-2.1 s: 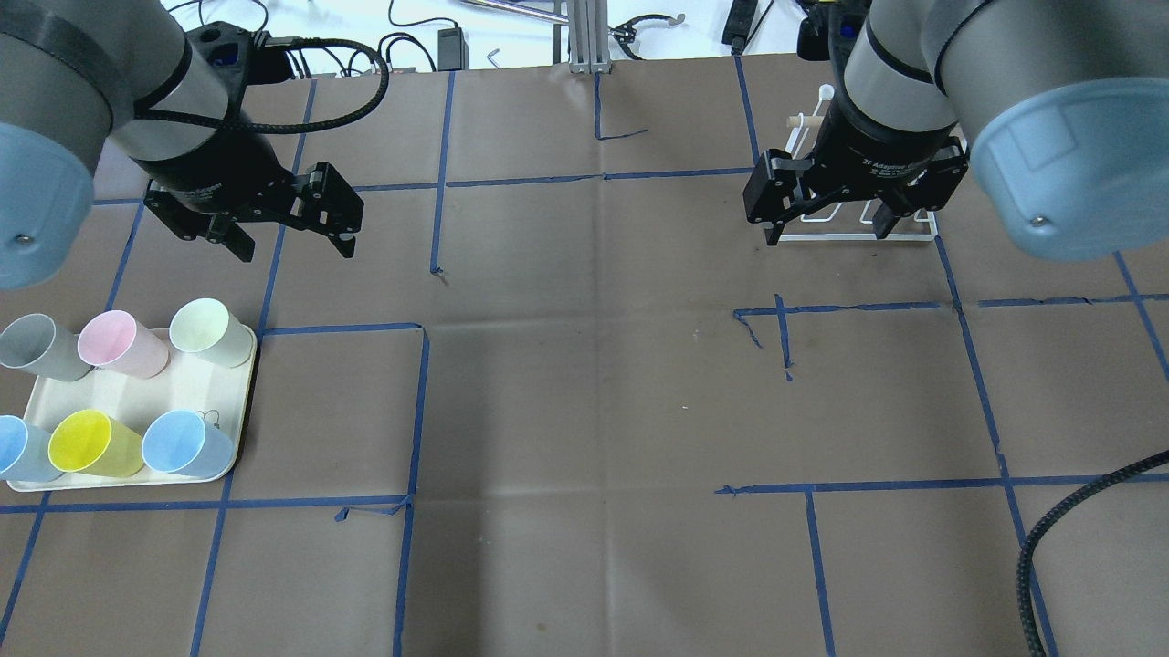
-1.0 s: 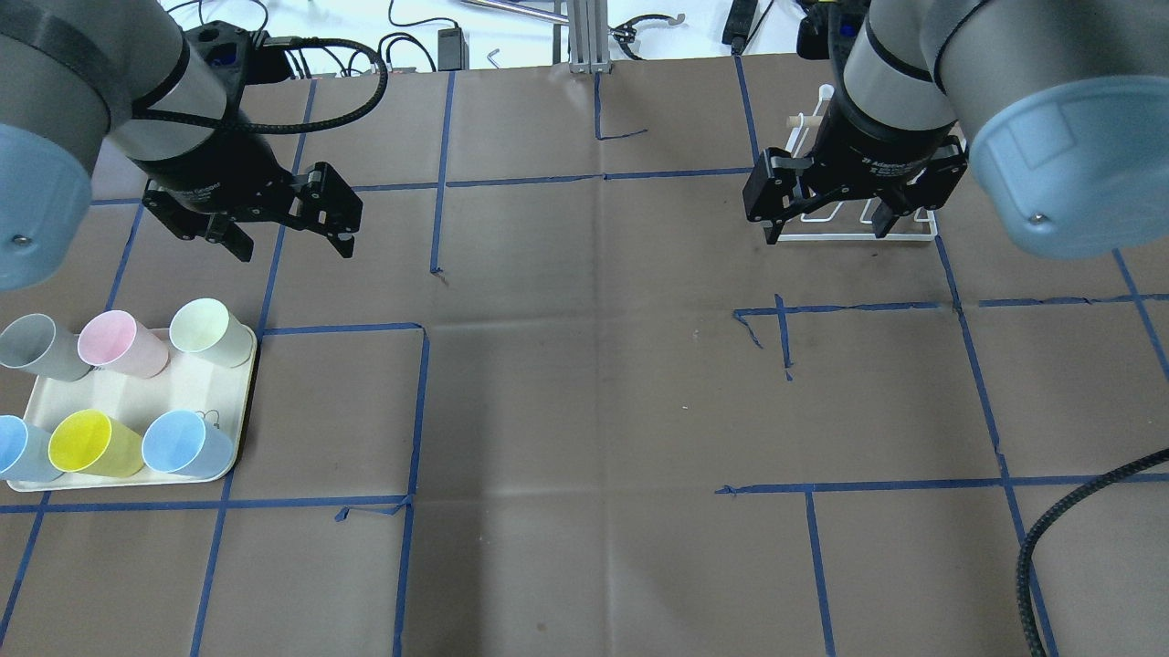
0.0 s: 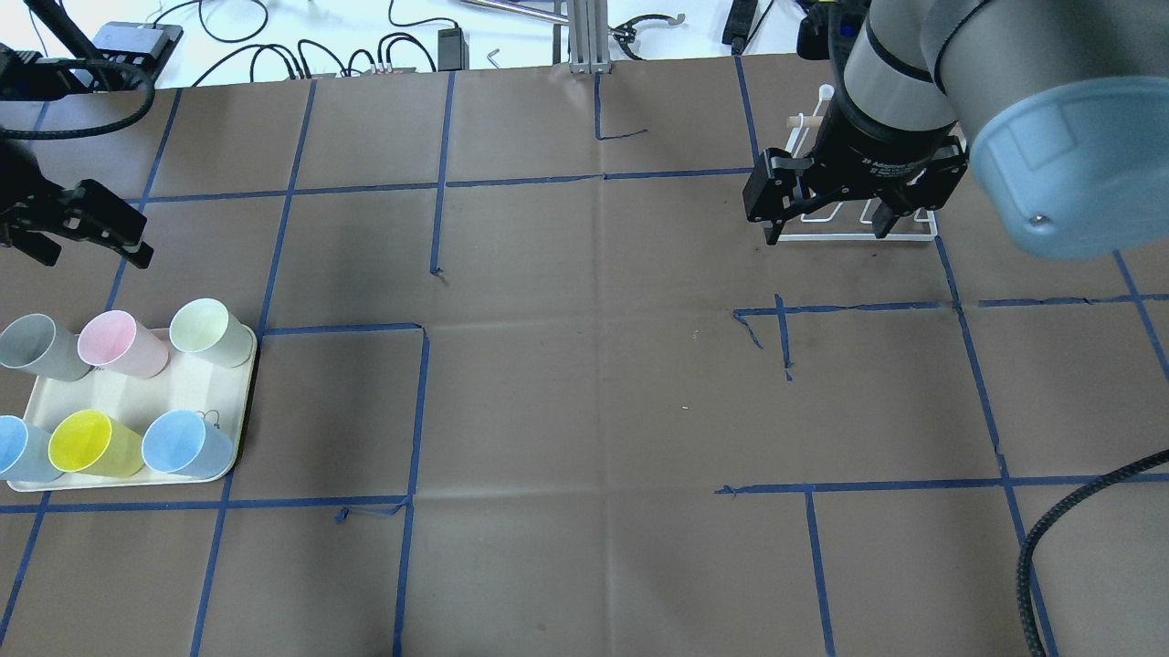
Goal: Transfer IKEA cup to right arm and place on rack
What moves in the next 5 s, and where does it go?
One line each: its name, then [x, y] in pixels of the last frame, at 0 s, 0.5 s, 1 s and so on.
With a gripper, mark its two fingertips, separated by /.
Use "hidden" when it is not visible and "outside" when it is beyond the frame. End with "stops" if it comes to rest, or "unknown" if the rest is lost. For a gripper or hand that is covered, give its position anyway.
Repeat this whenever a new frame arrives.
white plastic cup: [212, 332] [212, 332] [212, 332] [212, 333] [212, 335] [209, 337] [205, 339] [189, 321] [159, 277] [165, 208] [277, 134]
robot's left gripper: [64, 258]/[151, 260] [75, 290]/[155, 292] [130, 315]/[202, 317] [162, 328]/[228, 329] [178, 335]/[242, 335] [189, 335]/[250, 334] [203, 340]/[243, 339] [209, 321]/[211, 321] [175, 274]/[177, 274] [182, 199]/[184, 199] [290, 128]/[292, 128]
robot's right gripper: [772, 237]/[870, 232] [772, 237]/[870, 232] [772, 237]/[870, 233] [772, 237]/[869, 232] [772, 237]/[869, 233] [771, 237]/[869, 233] [771, 237]/[869, 233] [771, 238]/[869, 234] [753, 225]/[848, 223] [694, 178]/[776, 189] [649, 161]/[715, 199]

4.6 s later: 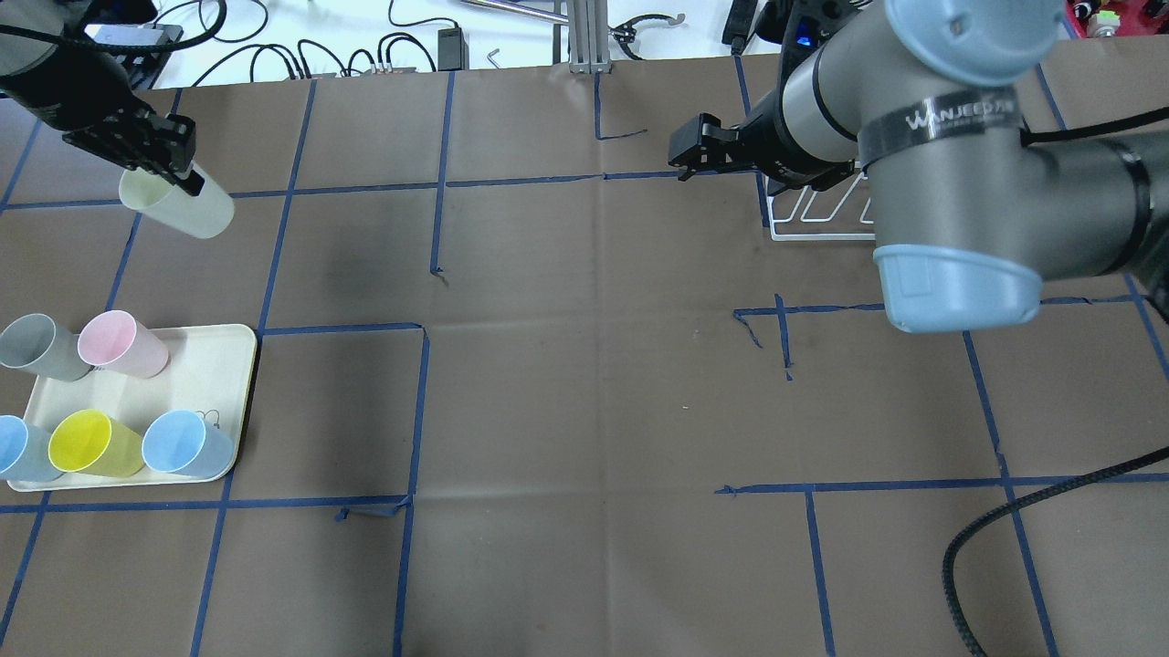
white plastic cup: [177, 197] [294, 124] [363, 123] [425, 136] [474, 146] [488, 154] [502, 162] stops
robot's left gripper: [196, 190]/[198, 190] [303, 116]/[305, 116] [384, 77]/[386, 77] [445, 131]/[446, 132] [485, 182]/[487, 184] [521, 198]/[522, 200] [499, 192]/[500, 194] stops
robot's right gripper: [686, 173]/[766, 188] [647, 159]/[710, 201] [635, 150]/[668, 218] [614, 137]/[632, 212] [600, 141]/[608, 220] [579, 135]/[583, 217] [574, 114]/[575, 198] [553, 111]/[554, 196] [528, 107]/[530, 192] [518, 107]/[520, 188] [510, 117]/[513, 178]

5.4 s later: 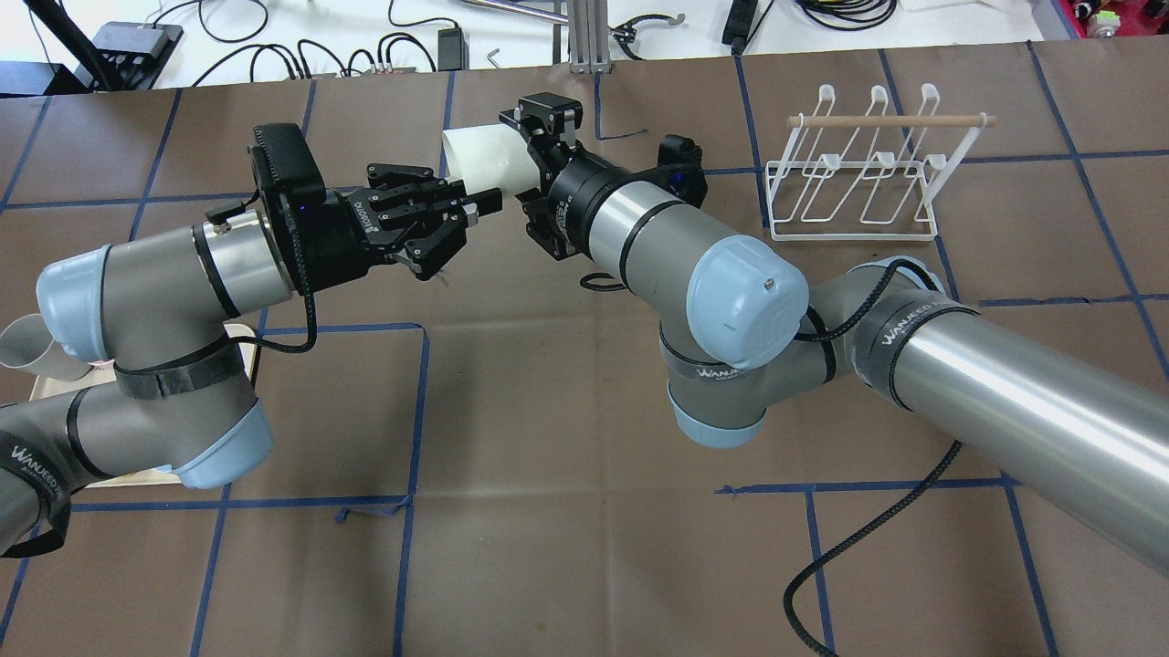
white plastic cup: [493, 159] [528, 133] [563, 108] [650, 68] [751, 31] [786, 43] [822, 58] [823, 78] [819, 99] [816, 113] [816, 113]
robot's left gripper: [496, 187]/[502, 195] [469, 168]/[502, 213] [374, 142]/[417, 183] [303, 129]/[359, 132] [292, 153]/[366, 149] [246, 210]/[335, 203] [217, 253]/[311, 248] [112, 330]/[203, 325] [55, 408]/[141, 401] [107, 436]/[185, 430] [148, 444]/[220, 438]
robot's right gripper: [509, 118]/[512, 178] [510, 116]/[513, 176] [578, 65]/[577, 126] [691, 4]/[700, 61] outside/[788, 14] outside [814, 5]/[860, 15] [814, 31]/[858, 40] [806, 48]/[860, 59] [804, 37]/[868, 49] outside

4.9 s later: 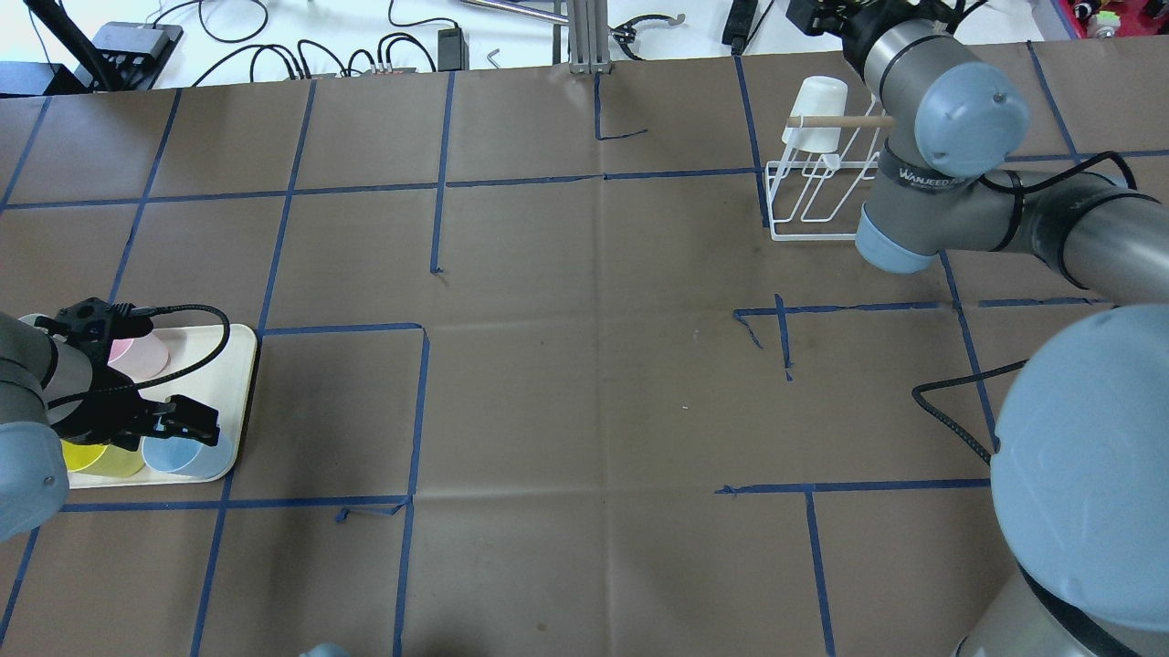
light blue plastic cup: [186, 443] [186, 443] [184, 444] [167, 431] [110, 328] [166, 222] [303, 103] [421, 47] [464, 81] [490, 127] [511, 175]
robot's left gripper: [140, 443]/[213, 438] [161, 446]/[230, 440] [177, 445]/[222, 442] [179, 420]/[180, 420] [130, 322]/[131, 322] [205, 174]/[206, 175] [339, 87]/[341, 88] [423, 54]/[424, 55] [484, 145]/[485, 146] [504, 202]/[504, 203] [506, 205]/[507, 206]
robot's right gripper: outside/[874, 5] outside outside/[762, 9] outside/[699, 62] [656, 33]/[663, 121] [652, 73]/[651, 159] [649, 78]/[649, 163] [630, 90]/[632, 175] [590, 116]/[595, 201] [581, 121]/[586, 207] [573, 129]/[579, 214]

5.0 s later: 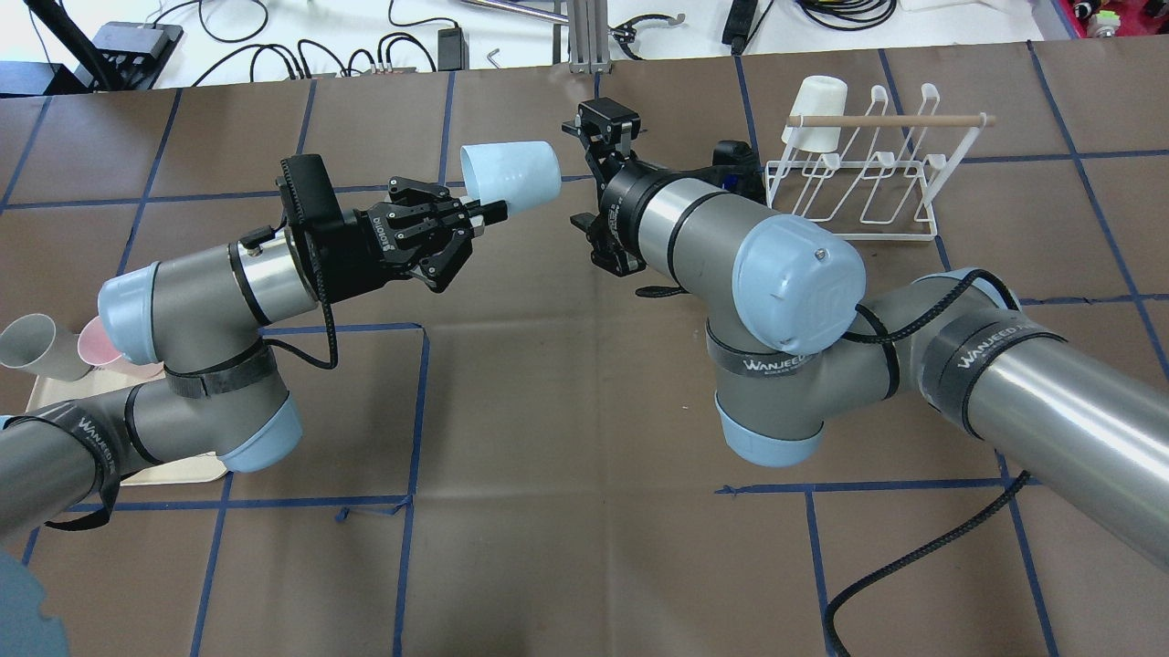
light blue plastic cup: [511, 175] [514, 178] [515, 179] [514, 179] [513, 179] [507, 178] [504, 178] [509, 174] [564, 138] [657, 79] [768, 63]
robot's left gripper: [506, 205]/[507, 206] [509, 206]/[510, 208] [510, 207]/[511, 208] [510, 207]/[511, 208] [510, 206]/[510, 208] [504, 198]/[509, 207] [480, 179]/[507, 223] [386, 150]/[423, 192] [310, 95]/[350, 104] [304, 100]/[361, 88] [274, 174]/[350, 167]
robot's right gripper: [573, 129]/[579, 214] [554, 127]/[562, 212] [531, 123]/[541, 207] [528, 123]/[538, 205] [524, 135]/[533, 195] [517, 138]/[526, 198] [517, 139]/[526, 198] [519, 137]/[528, 195] [582, 95]/[589, 153] [705, 16]/[717, 74] outside/[837, 40]

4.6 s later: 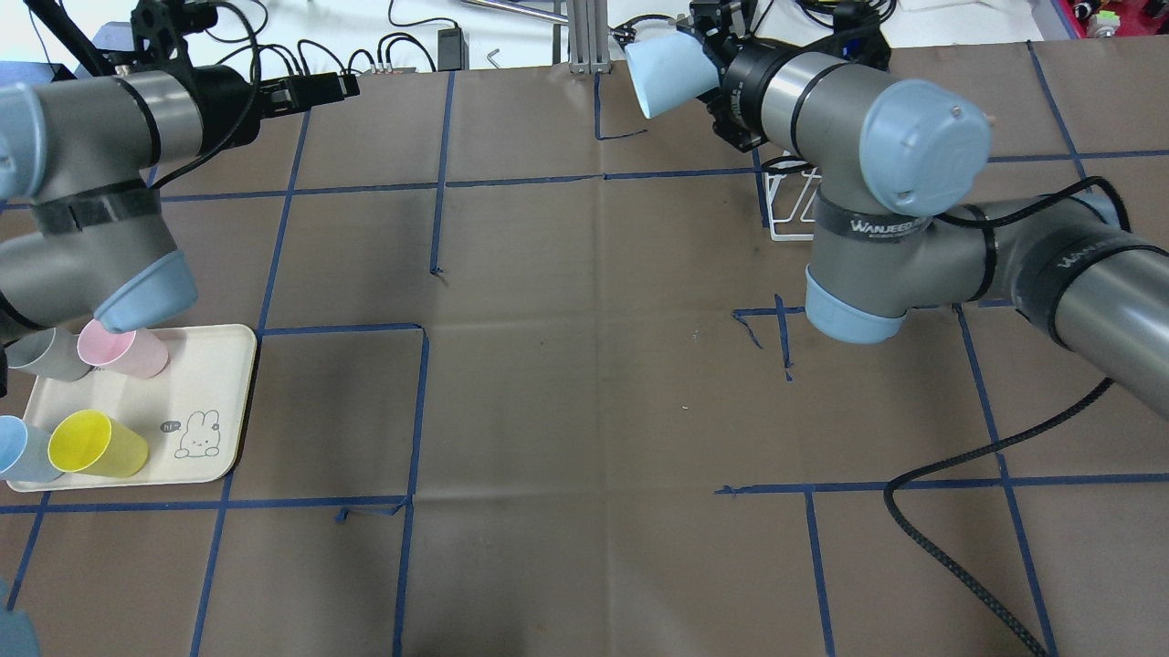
light blue plastic cup: [670, 71] [785, 62] [899, 53] [944, 43] [958, 43] [946, 58] [940, 67] [931, 82] [921, 100] [911, 115] [911, 115]
robot's left gripper: [305, 106]/[364, 94] [266, 186]/[344, 180] [241, 236]/[333, 233] [244, 245]/[336, 240] [253, 235]/[343, 229] stops
robot's right gripper: [721, 8]/[734, 65] outside/[853, 37] outside/[948, 21] outside outside [938, 11]/[992, 13] [932, 22]/[985, 24] [922, 42]/[973, 45] [913, 43]/[986, 47] [926, 10]/[1005, 14] [910, 27]/[992, 29]

